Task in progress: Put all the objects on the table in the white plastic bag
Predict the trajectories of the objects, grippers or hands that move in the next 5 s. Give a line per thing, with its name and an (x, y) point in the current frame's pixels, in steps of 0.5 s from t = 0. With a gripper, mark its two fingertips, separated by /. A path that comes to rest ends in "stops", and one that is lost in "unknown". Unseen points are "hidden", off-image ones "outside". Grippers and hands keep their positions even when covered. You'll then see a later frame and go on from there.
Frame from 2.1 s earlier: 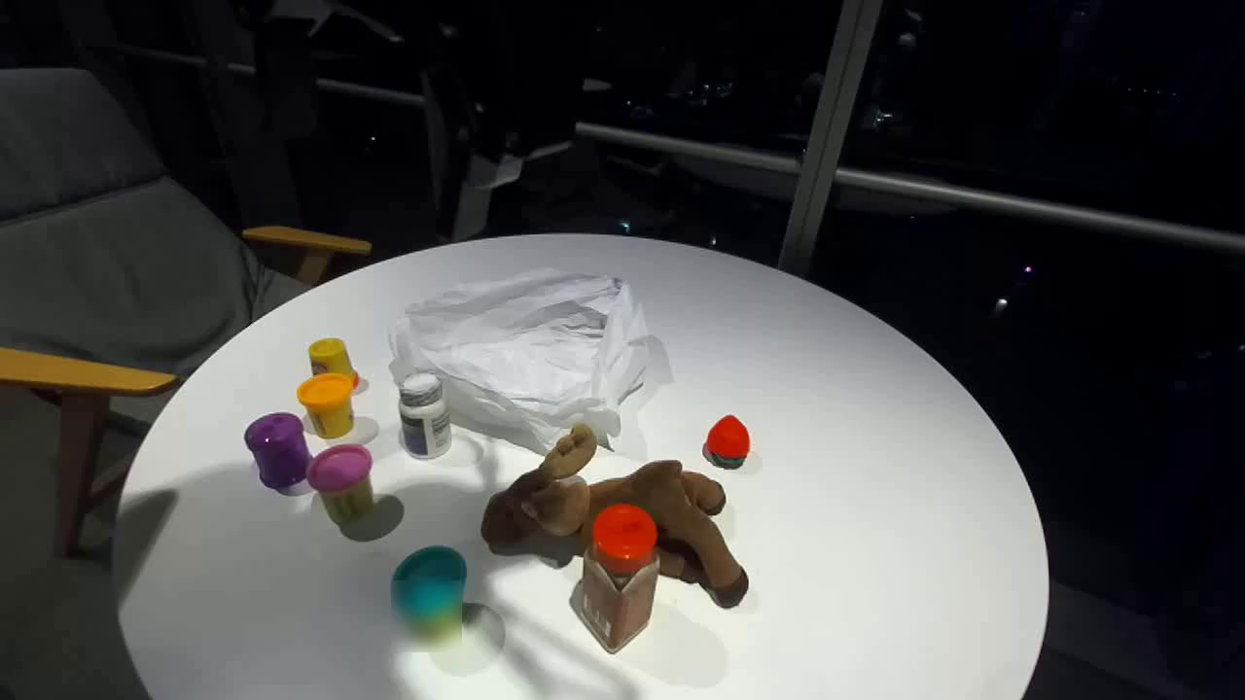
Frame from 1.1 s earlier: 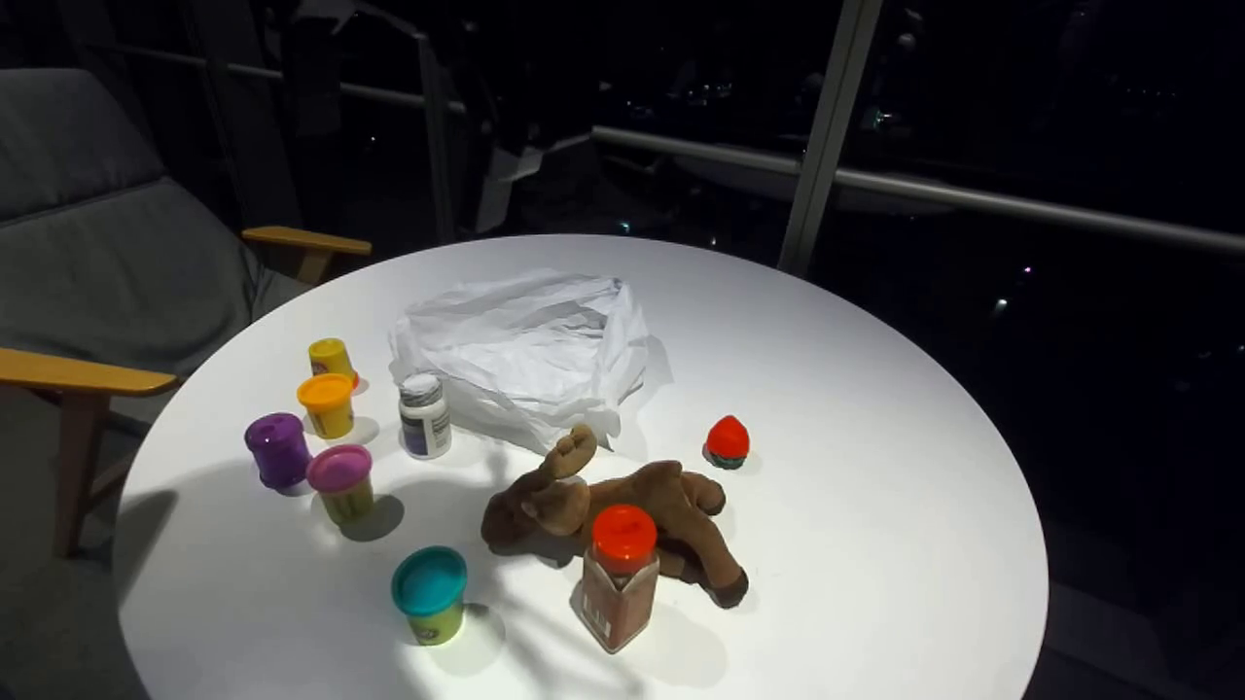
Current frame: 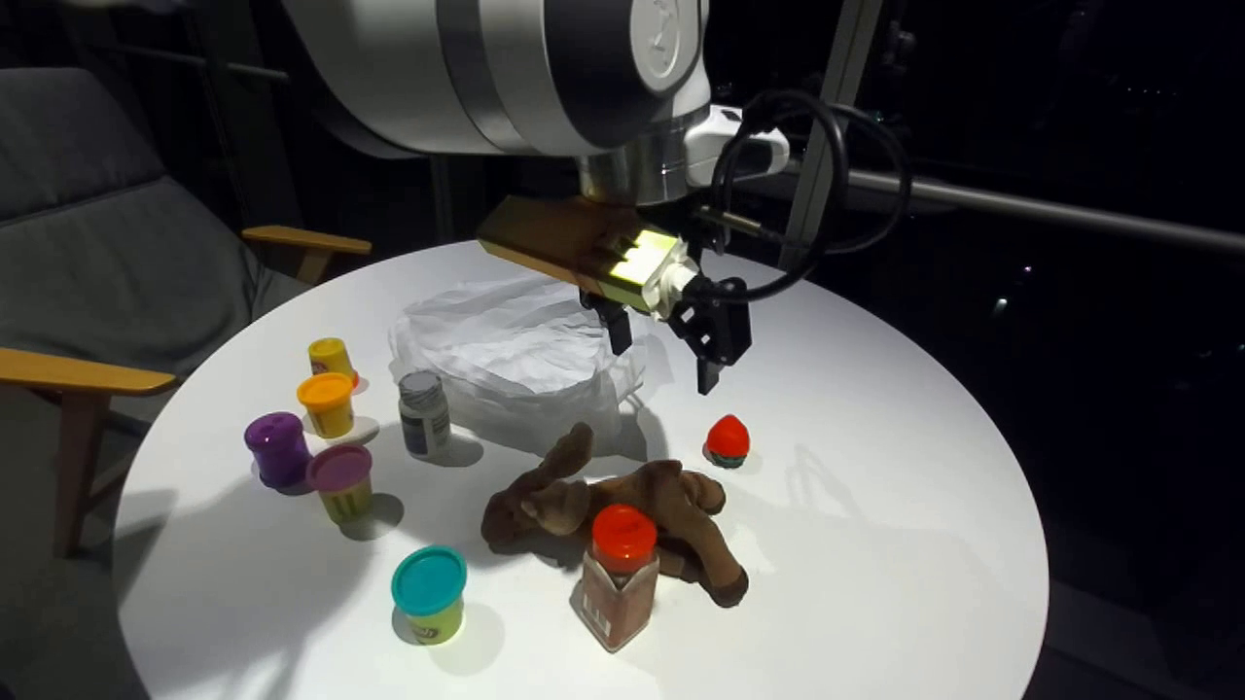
red toy strawberry: (728, 441) (728, 441) (728, 441) (728, 441) (729, 441) (679, 362) (621, 270) (505, 317) (498, 371) stops
gripper: (705, 387)/(624, 354) (714, 410)/(647, 372) (738, 440)/(672, 404) (755, 459)/(689, 423) (748, 459)/(712, 439) (770, 424)/(735, 406) (644, 287)/(611, 274) (526, 327)/(495, 314) (522, 367)/(479, 351) (599, 317)/(538, 295) (679, 361)/(596, 324)

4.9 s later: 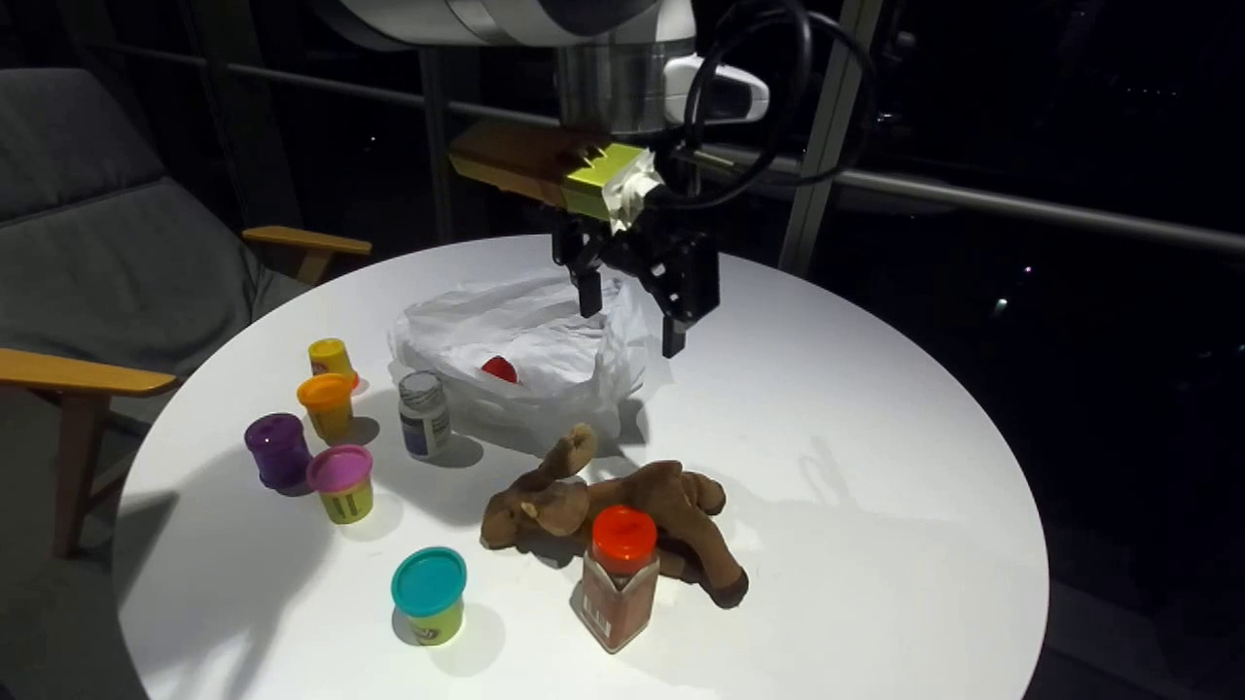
spice jar with red lid: (621, 577) (621, 577) (621, 577) (621, 577) (621, 577) (625, 585) (650, 548) (628, 362) (563, 293) (537, 330) (547, 368)
gripper: (672, 352)/(595, 317) (679, 416)/(570, 358) (604, 523)/(502, 447) (632, 575)/(538, 499) (684, 581)/(589, 507) (674, 580)/(612, 531) (677, 563)/(629, 523) (702, 315)/(652, 294) (572, 254)/(533, 242) (555, 321)/(520, 310) (571, 357)/(534, 350)

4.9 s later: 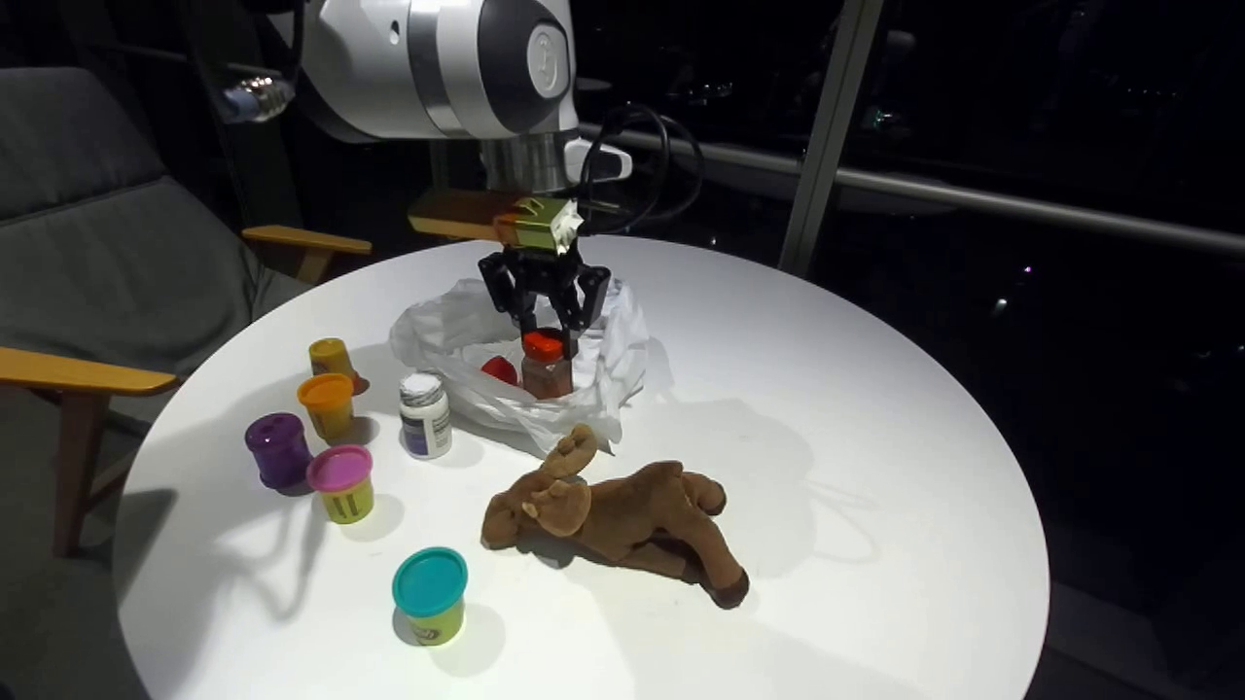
yellow dough tub with red lid: (335, 366) (335, 366) (335, 366) (335, 366) (335, 366) (335, 366) (335, 366) (342, 367) (361, 331) (463, 245) (541, 286)
gripper: (570, 356)/(534, 349) (567, 304)/(500, 293) (436, 222)/(361, 209) (333, 308)/(251, 298) (306, 334)/(221, 331) (343, 352)/(262, 357) (371, 341)/(295, 346) (366, 370)/(317, 373) (377, 340)/(344, 340) (479, 248)/(447, 247) (559, 293)/(528, 290)

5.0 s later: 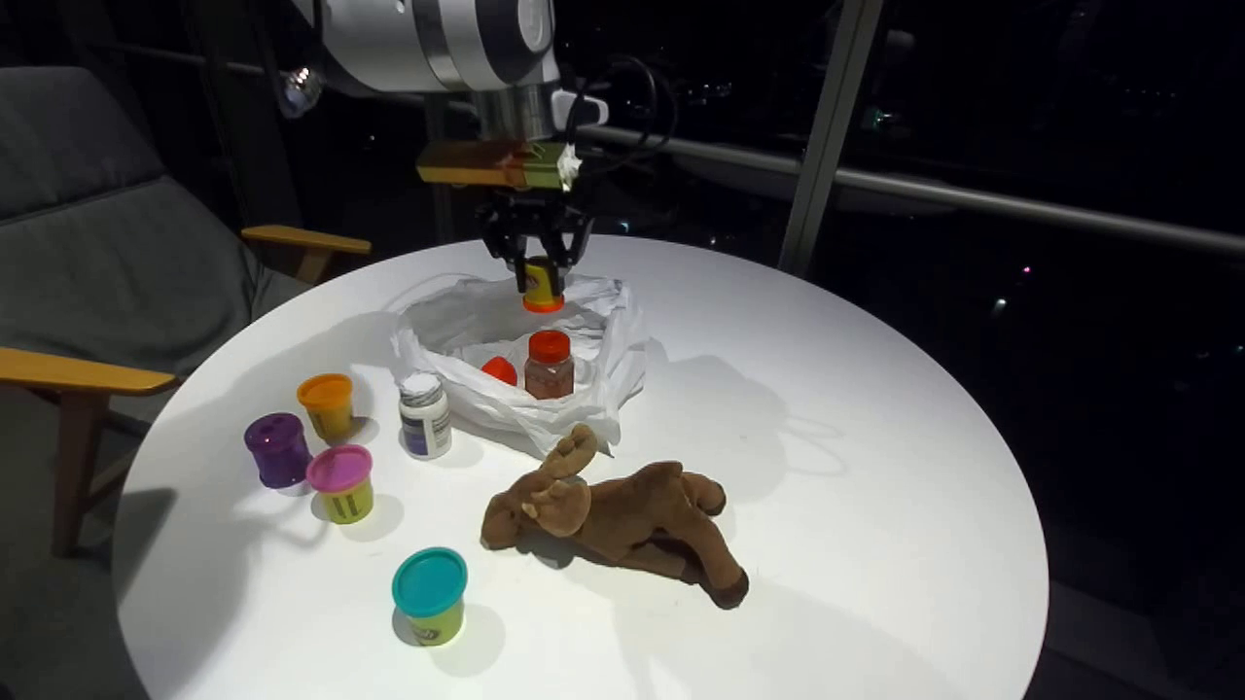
yellow dough tub with red lid: (541, 286) (581, 330) (589, 344) stops
gripper: (559, 293)/(528, 290) (599, 334)/(570, 331) (618, 336)/(569, 328) (597, 235)/(532, 228) (447, 227)/(372, 218) (358, 345)/(268, 334) (358, 370)/(266, 355) (338, 362)/(242, 346) (299, 368)/(200, 356) (324, 391)/(231, 389) (343, 374)/(255, 377)

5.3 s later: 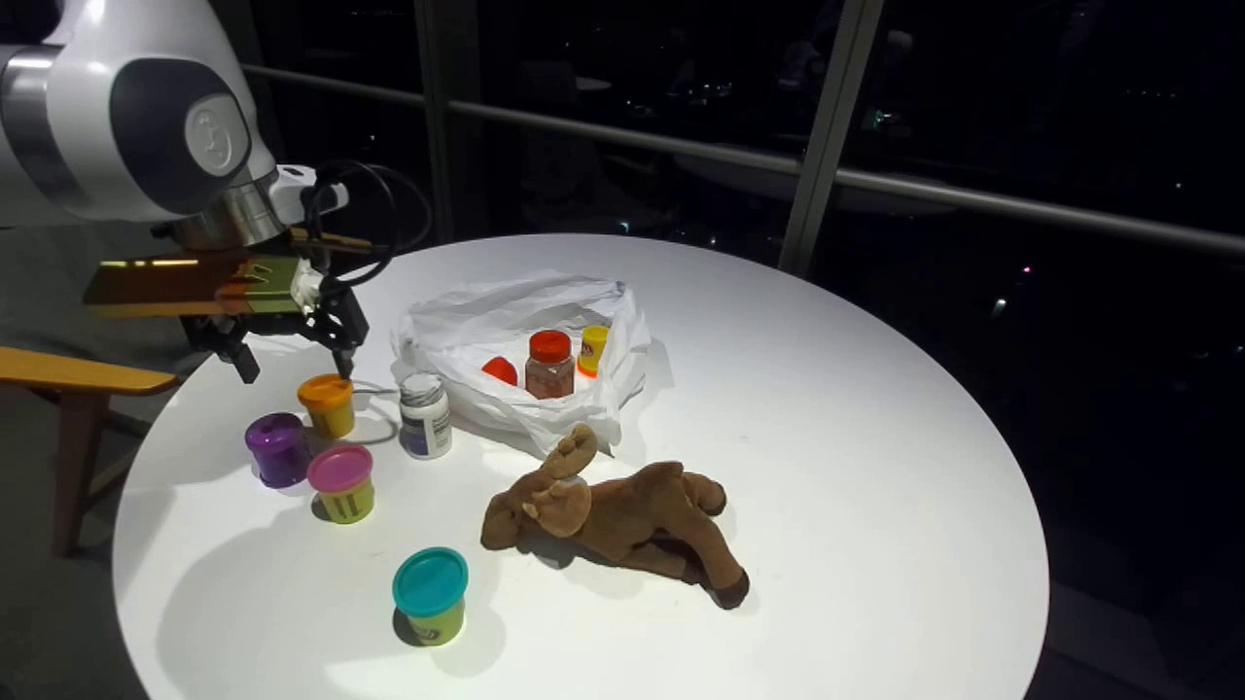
yellow dough tub with orange lid: (329, 404) (329, 404) (332, 404) (346, 387) (373, 324) (422, 279) (482, 309) (518, 340) (527, 350) stops
gripper: (342, 371)/(254, 376) (367, 374)/(282, 383) (370, 401)/(292, 409) (372, 397)/(328, 401) (397, 320)/(355, 324) (446, 269)/(408, 270) (505, 314)/(471, 314) (548, 345)/(510, 345) (586, 291)/(525, 284) (515, 239)/(452, 225) (374, 326)/(313, 301)

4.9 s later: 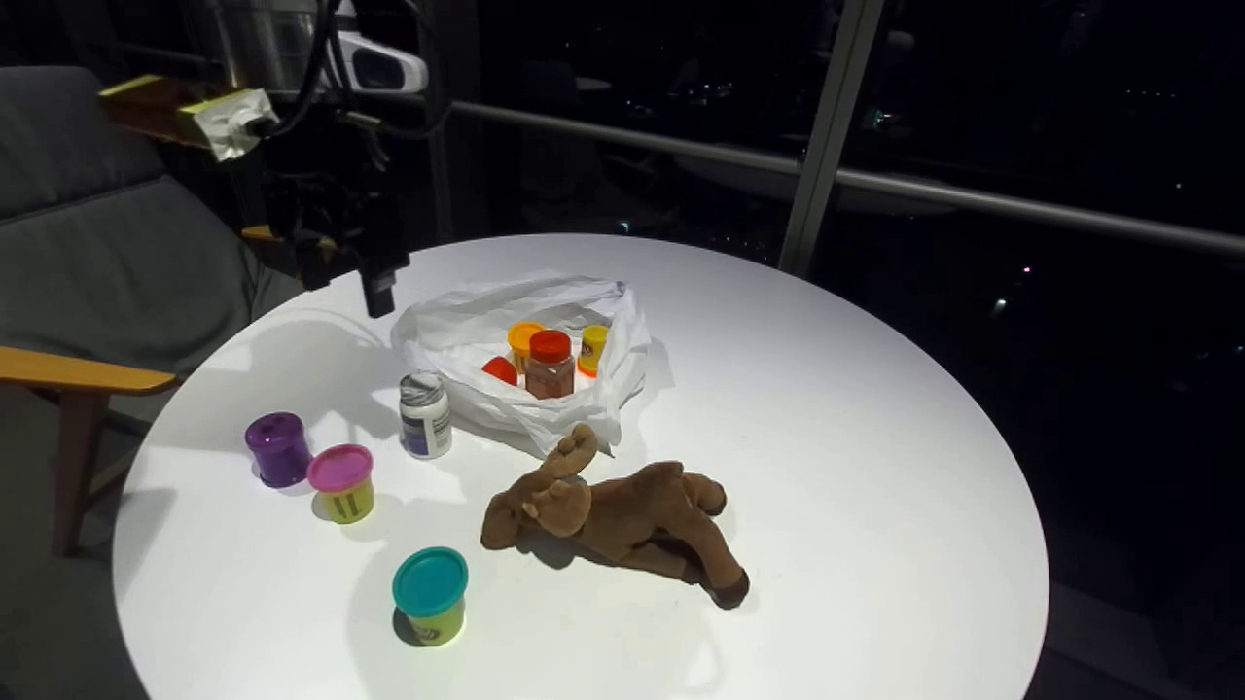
white pill bottle: (424, 416) (424, 416) (424, 416) (424, 416) (424, 416) (424, 416) (424, 416) (423, 415) (451, 373) (486, 321) (508, 290)
gripper: (381, 313)/(320, 289) (402, 372)/(348, 335) (431, 404)/(376, 356) (422, 404)/(359, 357) (422, 408)/(359, 361) (420, 401)/(356, 360) (439, 414)/(384, 382) (434, 407)/(406, 389) (442, 334)/(412, 319) (499, 243)/(469, 231) (539, 302)/(512, 292)

